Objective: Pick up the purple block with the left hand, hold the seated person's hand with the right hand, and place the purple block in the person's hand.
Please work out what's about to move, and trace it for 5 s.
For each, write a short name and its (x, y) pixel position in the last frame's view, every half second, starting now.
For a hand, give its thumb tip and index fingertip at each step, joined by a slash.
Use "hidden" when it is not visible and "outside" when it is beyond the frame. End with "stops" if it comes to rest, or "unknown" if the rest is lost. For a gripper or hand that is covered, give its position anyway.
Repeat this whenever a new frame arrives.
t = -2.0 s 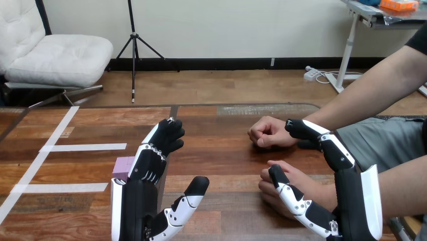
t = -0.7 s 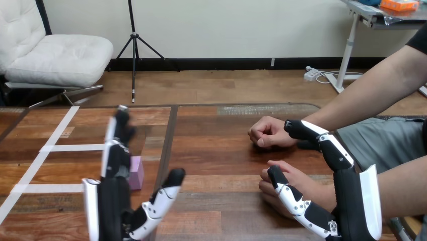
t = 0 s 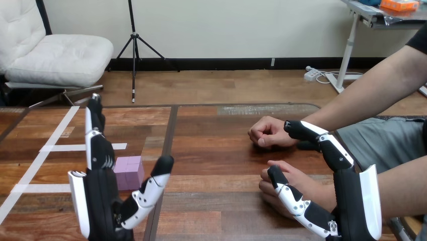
left robot hand: (168, 158)/(95, 96) (163, 147)/(84, 91) (163, 136)/(82, 89) (159, 131)/(82, 93) (161, 136)/(90, 103) (163, 141)/(96, 111) (164, 144)/(97, 118) (164, 148)/(97, 125) (163, 150)/(97, 125) (160, 152)/(95, 127) (159, 152)/(95, 127)

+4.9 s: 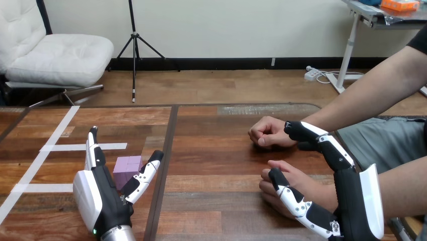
left robot hand: (159, 152)/(95, 127) (158, 153)/(94, 128) (161, 152)/(100, 126) (165, 151)/(106, 124) (168, 151)/(112, 123) (170, 152)/(116, 123) (171, 153)/(119, 124) (169, 154)/(117, 124) (165, 155)/(113, 125) (161, 156)/(109, 126) (158, 157)/(108, 128)

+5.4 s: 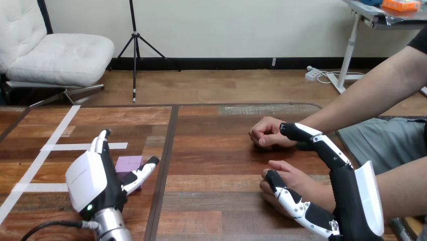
left robot hand: (156, 158)/(108, 130) (159, 157)/(113, 130) (163, 156)/(117, 130) (166, 155)/(121, 130) (168, 156)/(124, 131) (169, 155)/(125, 130) (168, 156)/(124, 130) (169, 157)/(124, 131) (169, 158)/(124, 132) (170, 157)/(126, 131) (171, 157)/(128, 129)

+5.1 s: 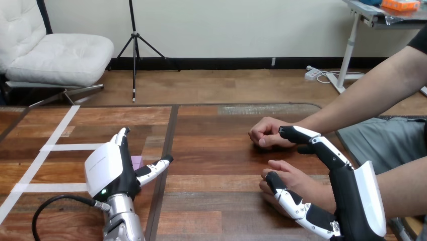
left robot hand: (171, 157)/(128, 129) (169, 160)/(129, 130) (167, 161)/(127, 133) (167, 163)/(127, 135) (166, 165)/(127, 136) (165, 166)/(128, 137) (163, 167)/(129, 139) (162, 168)/(130, 141) (161, 169)/(132, 143) (161, 170)/(133, 143) (161, 170)/(136, 143)

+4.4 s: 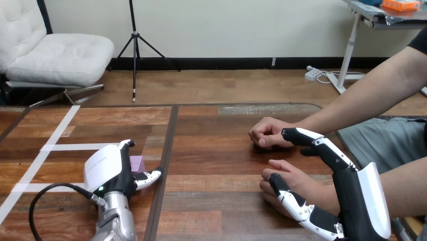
left robot hand: (161, 170)/(133, 143) (161, 170)/(135, 142) (161, 170)/(136, 143) (160, 171)/(137, 145) (158, 172)/(139, 145) (158, 172)/(141, 146) stops

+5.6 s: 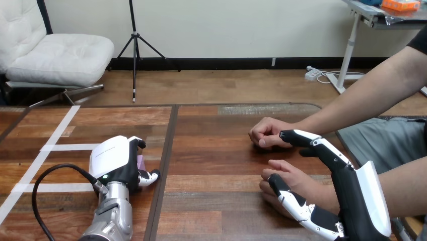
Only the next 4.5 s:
left robot hand: (158, 172)/(144, 146) (158, 172)/(145, 149) (158, 172)/(146, 152) (157, 172)/(147, 154) (157, 172)/(148, 157) (157, 172)/(148, 159) (157, 172)/(147, 159) stops

